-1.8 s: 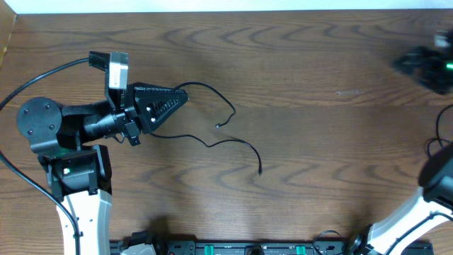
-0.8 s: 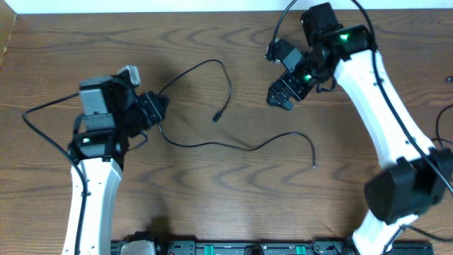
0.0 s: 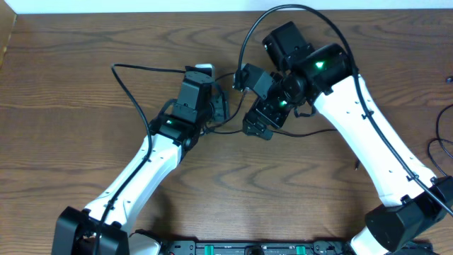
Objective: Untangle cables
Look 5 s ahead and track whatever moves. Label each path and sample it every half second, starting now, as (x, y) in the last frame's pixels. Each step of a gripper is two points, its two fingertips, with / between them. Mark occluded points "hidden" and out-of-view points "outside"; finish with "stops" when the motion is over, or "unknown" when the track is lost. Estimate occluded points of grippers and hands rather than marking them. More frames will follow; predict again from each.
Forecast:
thin black cable: (249, 119) (249, 121) (248, 122) (248, 122) (248, 122) (248, 122) (246, 115) (336, 80) (432, 69) (426, 97) (421, 106)
robot's left gripper: (204, 95)/(227, 95) (139, 103)/(171, 95) (98, 139)/(128, 122) (113, 160)/(143, 144) (122, 160)/(151, 145) (123, 162)/(152, 146) stops
robot's right gripper: (246, 131)/(264, 101) (253, 128)/(272, 97) (246, 127)/(263, 97) (254, 155)/(268, 128) (251, 155)/(264, 128) (249, 151)/(260, 129) (254, 129)/(254, 129) (397, 46)/(397, 46) outside outside outside

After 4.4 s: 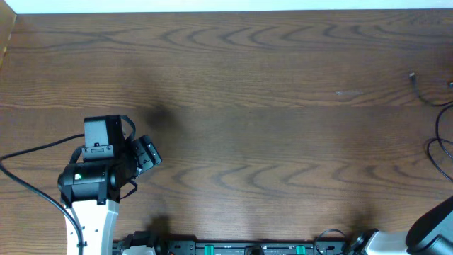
thin black cable: (427, 95) (422, 105) (409, 104) (406, 104) (418, 113) (419, 128) (416, 124) (424, 118) (419, 114) (411, 114) (406, 118)
robot's right gripper: outside outside outside outside outside outside outside outside outside outside/(452, 156) (435, 100)/(414, 134)

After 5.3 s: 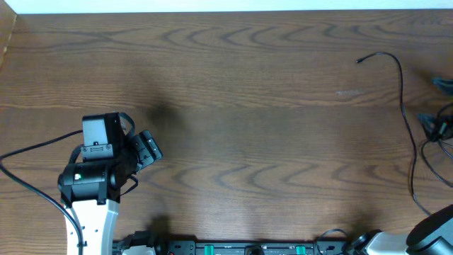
thin black cable: (403, 120) (403, 120) (403, 120) (403, 120) (410, 120) (440, 156) (436, 178) stops
robot's right gripper: (437, 79)/(421, 111) (404, 94)/(432, 111) (385, 110)/(415, 117) (391, 105)/(411, 108) (403, 104)/(403, 104) outside outside outside (415, 42)/(442, 54) (395, 82)/(434, 73) (359, 169)/(417, 139)

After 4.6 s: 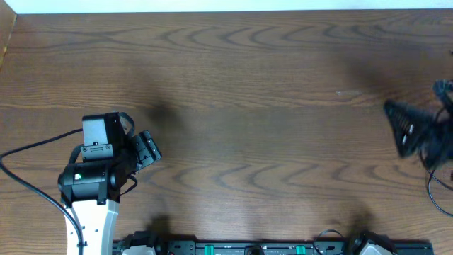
robot's left gripper: (125, 156)/(153, 143) (120, 158)/(149, 145) (118, 158)/(147, 144) (118, 153)/(147, 140) (118, 152)/(147, 140) (118, 153)/(147, 140) (117, 150)/(146, 137) (117, 148)/(146, 135) (117, 146)/(146, 133) (116, 143)/(146, 131) (116, 141)/(145, 129)
robot's right gripper: (389, 99)/(434, 84) (345, 193)/(403, 157) outside/(366, 245) outside/(378, 253) (310, 242)/(339, 220) (306, 189)/(335, 162) (317, 156)/(353, 141) (338, 144)/(378, 142) (336, 148)/(372, 150) (333, 149)/(368, 151) (340, 142)/(378, 143)

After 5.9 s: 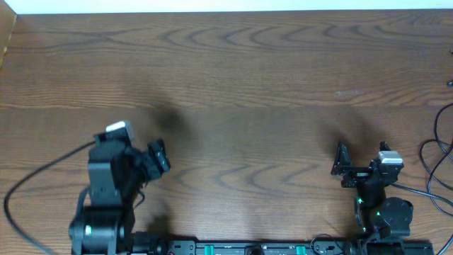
robot's left gripper: (131, 151)/(162, 142) (125, 166)/(158, 156) (136, 139)/(171, 138) (149, 130)/(185, 141) (151, 132)/(189, 146) (145, 133)/(183, 142) (149, 140)/(184, 148) (148, 141)/(183, 148) (148, 141)/(183, 148) (145, 141)/(181, 147) (144, 141)/(180, 147)

